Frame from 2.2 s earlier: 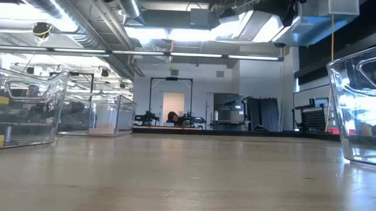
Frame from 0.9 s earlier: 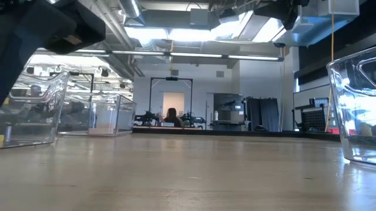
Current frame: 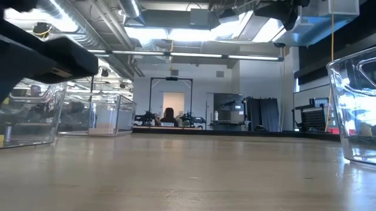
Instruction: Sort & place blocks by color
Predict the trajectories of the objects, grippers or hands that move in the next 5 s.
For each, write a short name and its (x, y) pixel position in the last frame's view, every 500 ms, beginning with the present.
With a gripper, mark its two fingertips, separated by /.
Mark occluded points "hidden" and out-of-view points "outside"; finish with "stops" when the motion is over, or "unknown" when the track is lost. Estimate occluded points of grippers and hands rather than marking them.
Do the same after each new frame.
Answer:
yellow block: hidden (130, 110) (179, 64) (184, 4) (182, 1) (182, 1) hidden hidden hidden hidden hidden
robot's left gripper: outside (148, 115)/(140, 115) (202, 62)/(205, 58) outside outside outside outside outside outside outside outside
robot's right gripper: outside/(255, 14) outside/(255, 15) (261, 12)/(259, 29) (245, 3)/(244, 23) (234, 0)/(233, 21) outside/(233, 21) (235, 2)/(233, 23) stops

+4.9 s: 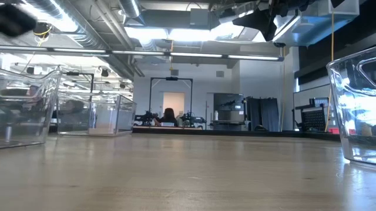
robot's left gripper: outside outside outside outside outside outside outside outside (126, 21)/(126, 21) (106, 43)/(106, 43) (105, 46)/(105, 46)
robot's right gripper: (235, 3)/(234, 24) (235, 3)/(234, 23) outside/(231, 6) outside outside outside outside outside outside outside outside

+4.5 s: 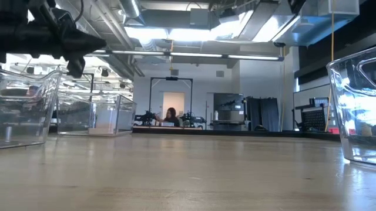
robot's right gripper: outside outside outside outside/(307, 5) (316, 11)/(300, 34) (303, 42)/(291, 60) (304, 45)/(291, 57) (308, 43)/(293, 59) (308, 46)/(292, 57) stops

